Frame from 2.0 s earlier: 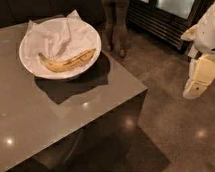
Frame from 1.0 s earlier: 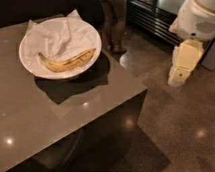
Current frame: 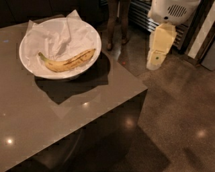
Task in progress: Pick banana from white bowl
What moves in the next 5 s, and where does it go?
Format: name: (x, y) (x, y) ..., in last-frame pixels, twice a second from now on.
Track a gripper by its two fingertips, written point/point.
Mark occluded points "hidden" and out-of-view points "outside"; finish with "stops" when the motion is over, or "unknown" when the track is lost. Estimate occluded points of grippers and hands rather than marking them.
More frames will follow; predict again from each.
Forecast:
robot gripper: (153, 68)/(150, 59) (140, 59)/(137, 50) (130, 54)/(128, 46) (121, 52)/(119, 44) (112, 51)/(110, 43) (108, 49)/(106, 40) (103, 46)/(101, 38) (93, 48)/(91, 39) (87, 50)/(85, 41) (79, 54)/(77, 44) (73, 58)/(72, 47)

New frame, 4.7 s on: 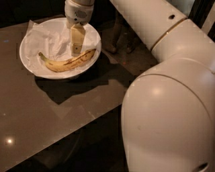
yellow banana: (68, 63) (68, 63) (68, 63) (68, 63) (68, 63) (68, 63) (68, 63) (68, 62) (68, 61) (68, 55) (66, 53)
robot gripper: (76, 56)/(74, 45) (72, 59)/(71, 48) (69, 63)/(68, 50) (68, 67)/(68, 53) (69, 71)/(69, 56) (72, 73)/(71, 59) (72, 73)/(71, 62) (72, 72)/(71, 64) (72, 71)/(71, 63) (72, 65)/(71, 58) (71, 63)/(71, 56)

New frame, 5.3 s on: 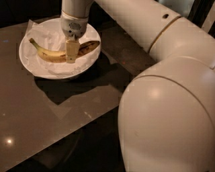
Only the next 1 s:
yellow banana: (65, 53) (65, 54) (65, 58)
robot gripper: (71, 63)/(70, 56) (70, 65)/(70, 57) (71, 70)/(70, 62)

